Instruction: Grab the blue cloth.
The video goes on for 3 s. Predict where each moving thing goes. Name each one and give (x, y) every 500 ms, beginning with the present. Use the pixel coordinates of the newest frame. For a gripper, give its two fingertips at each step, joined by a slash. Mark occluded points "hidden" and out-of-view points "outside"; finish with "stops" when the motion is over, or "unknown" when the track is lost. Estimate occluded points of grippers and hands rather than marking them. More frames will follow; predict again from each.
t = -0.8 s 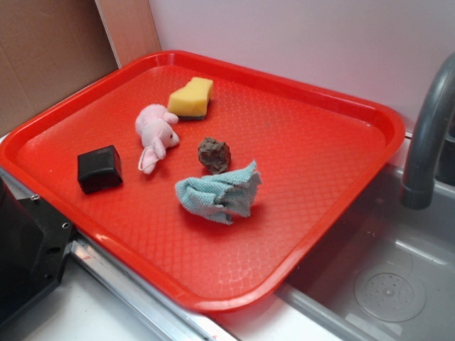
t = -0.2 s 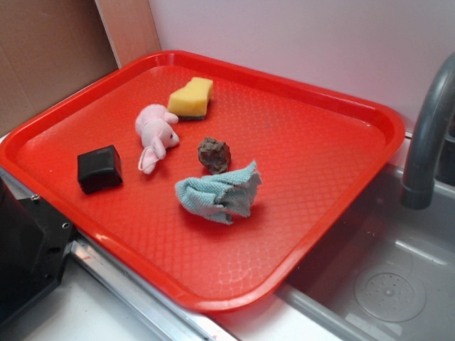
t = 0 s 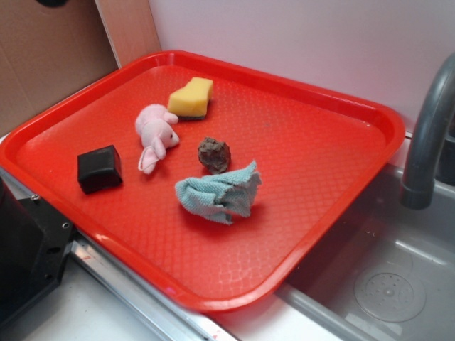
light blue cloth: (219, 195) (219, 195) (219, 195) (219, 195) (219, 193) (204, 125) (195, 85)
robot's right gripper: outside (157, 37)/(154, 73) (221, 114)/(209, 155) (237, 171)/(211, 211) (231, 190)/(212, 217) (220, 179)/(217, 193) (179, 32)/(187, 37)

